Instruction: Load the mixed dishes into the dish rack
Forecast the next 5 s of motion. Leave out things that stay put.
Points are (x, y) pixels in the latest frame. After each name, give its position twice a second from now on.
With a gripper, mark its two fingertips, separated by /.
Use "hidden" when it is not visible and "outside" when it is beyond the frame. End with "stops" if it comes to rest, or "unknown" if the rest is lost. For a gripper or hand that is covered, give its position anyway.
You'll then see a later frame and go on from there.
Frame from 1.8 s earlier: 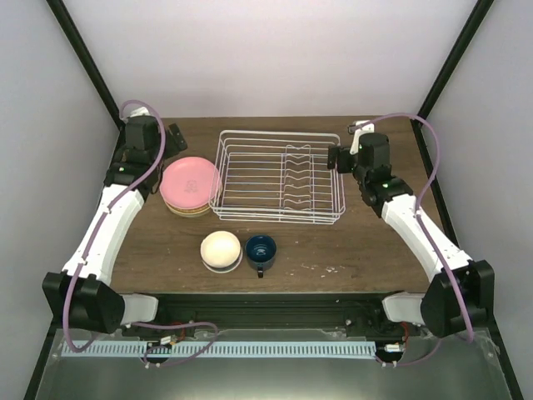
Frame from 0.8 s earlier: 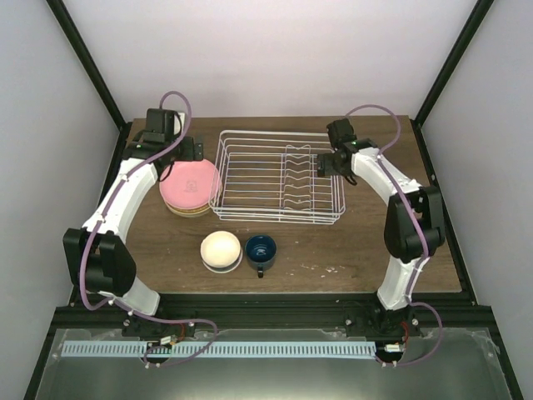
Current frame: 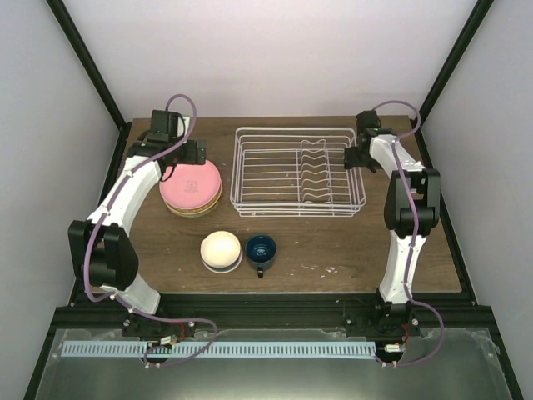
white wire dish rack: (297, 171) (340, 163) (349, 162) (349, 162) (349, 162) (349, 162) (333, 164) (329, 165) (329, 165) (329, 165) (324, 168)
robot's left gripper: (174, 149)/(203, 151) (176, 152)/(205, 154) (178, 154)/(207, 155) (182, 151)/(210, 152) (207, 135)/(234, 137) (252, 135)/(277, 141) (250, 135)/(274, 142) (245, 141)/(270, 147) (250, 150)/(274, 155) (247, 165)/(271, 171) (242, 175)/(266, 182)
robot's right gripper: (353, 164)/(382, 164) (396, 161)/(425, 164) (402, 158)/(431, 160) (390, 149)/(419, 151) (380, 149)/(408, 149) (378, 152)/(407, 152) (364, 153)/(392, 157) (368, 149)/(397, 154) (373, 156)/(403, 162) (368, 175)/(397, 180) (363, 175)/(391, 180)

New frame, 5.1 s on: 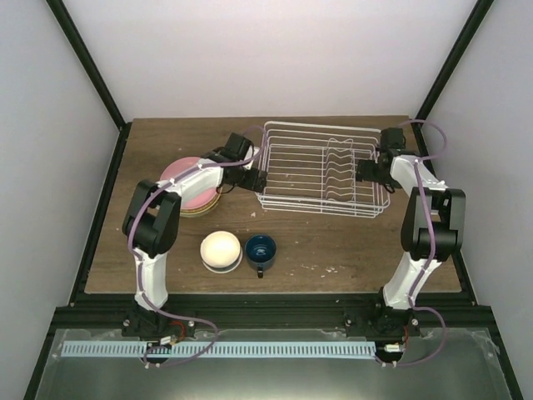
white wire dish rack: (323, 169) (309, 173) (301, 179) (297, 178) stops
robot's left gripper: (239, 178)/(264, 184) (224, 188)/(251, 195) (213, 200)/(240, 206) (202, 185)/(231, 190) (173, 131)/(205, 130) (125, 156)/(153, 145) (138, 179)/(163, 169) (144, 182)/(167, 172) (147, 187)/(168, 179) (151, 188)/(171, 180) (171, 199)/(196, 197)
robot's right gripper: (360, 176)/(389, 181) (341, 183)/(370, 186) (334, 193)/(364, 196) (339, 181)/(370, 184) (347, 137)/(381, 139) (342, 139)/(375, 141) (337, 141)/(370, 142) (338, 142)/(370, 142) (336, 143)/(368, 143) (336, 138)/(368, 138) (335, 143)/(366, 142)

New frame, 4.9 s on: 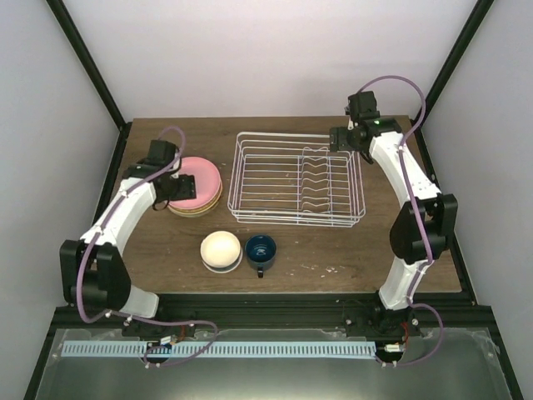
teal bowl with white interior: (221, 250) (221, 250) (221, 250) (221, 250) (221, 250) (221, 248) (221, 245) (215, 241) (234, 194) (251, 161) (257, 158)
robot's left gripper: (168, 194)/(193, 191) (184, 230)/(209, 230) (191, 243)/(213, 244) (198, 246)/(210, 246) (201, 247)/(209, 247) (204, 249)/(207, 249) (204, 246)/(205, 246) (198, 243)/(200, 243) (216, 197)/(218, 197) (236, 159)/(237, 159) (242, 157)/(243, 157)
robot's right gripper: (335, 142)/(366, 141) (334, 144)/(366, 142) (336, 149)/(368, 148) (337, 150)/(368, 148) (337, 153)/(368, 152) (337, 154)/(368, 153) (337, 155)/(368, 153) (335, 154)/(365, 152) (321, 138)/(350, 137) (297, 136)/(317, 138) (283, 144)/(295, 147)

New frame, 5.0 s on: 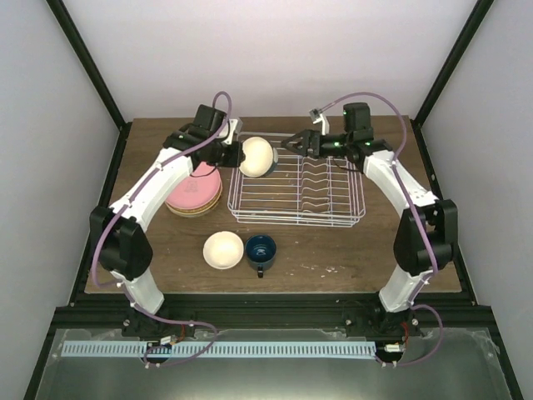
teal bowl with white interior: (257, 157) (259, 159) (260, 161) (261, 162) (259, 160) (266, 156) (268, 154) (269, 161) (269, 163) stops
robot's left gripper: (242, 157)/(243, 158) (245, 159)/(246, 159) (246, 161)/(248, 161) (247, 162)/(249, 162) (241, 166)/(260, 166) (203, 144)/(231, 143) (186, 147)/(216, 145) (182, 152)/(212, 150) stops
robot's right gripper: (282, 145)/(293, 148) (265, 157)/(275, 161) (265, 160)/(271, 163) (265, 160)/(271, 163) (261, 159)/(268, 161) (268, 153)/(282, 152) (261, 158)/(279, 146) (268, 169)/(282, 153) (267, 166)/(278, 149) (266, 168)/(274, 151) (265, 179)/(276, 155)

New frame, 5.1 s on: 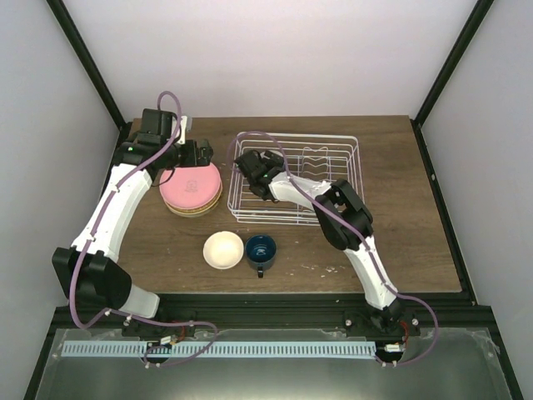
cream bowl: (223, 250) (223, 250) (223, 250) (223, 250) (223, 250) (223, 250) (223, 250) (223, 249) (222, 250) (220, 240) (219, 220)
robot's left gripper: (182, 154)/(212, 152) (184, 155)/(213, 153) (182, 181)/(211, 179) (187, 221)/(218, 222) (186, 240)/(216, 239) (191, 247)/(219, 246) (203, 255)/(217, 253) (209, 254)/(212, 254) (208, 256)/(210, 256) (205, 256)/(207, 256) (205, 218)/(207, 218)
robot's right gripper: (265, 180)/(276, 156) (259, 182)/(273, 158) (250, 178)/(270, 155) (272, 139)/(301, 132) (285, 129)/(311, 133) (287, 128)/(313, 133) (289, 129)/(315, 133) (288, 129)/(315, 134) (283, 133)/(309, 137) (272, 137)/(293, 140) (265, 136)/(281, 137)

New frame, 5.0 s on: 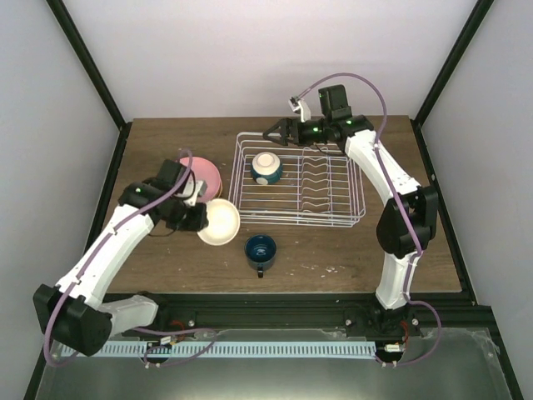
cream bowl: (218, 222) (226, 188) (231, 173) (235, 170) (238, 168) (239, 169) (239, 172) (242, 169) (260, 161) (267, 170) (269, 181)
robot's left gripper: (205, 224)/(207, 224) (212, 189)/(214, 189) (218, 172)/(220, 172) (221, 170)/(223, 170) (226, 169)/(228, 169) (227, 170)/(229, 170) (225, 170)/(232, 171) (212, 165)/(227, 165) (191, 154)/(209, 154) (190, 163)/(208, 163) (186, 169)/(205, 169)
robot's right gripper: (265, 136)/(281, 137) (264, 150)/(276, 153) (249, 161)/(259, 161) (243, 168)/(251, 170) (241, 167)/(246, 169) (242, 168)/(247, 170) (242, 172)/(247, 173) (244, 171)/(253, 170) (256, 156)/(272, 153) (261, 177)/(282, 168) (266, 186)/(284, 175)

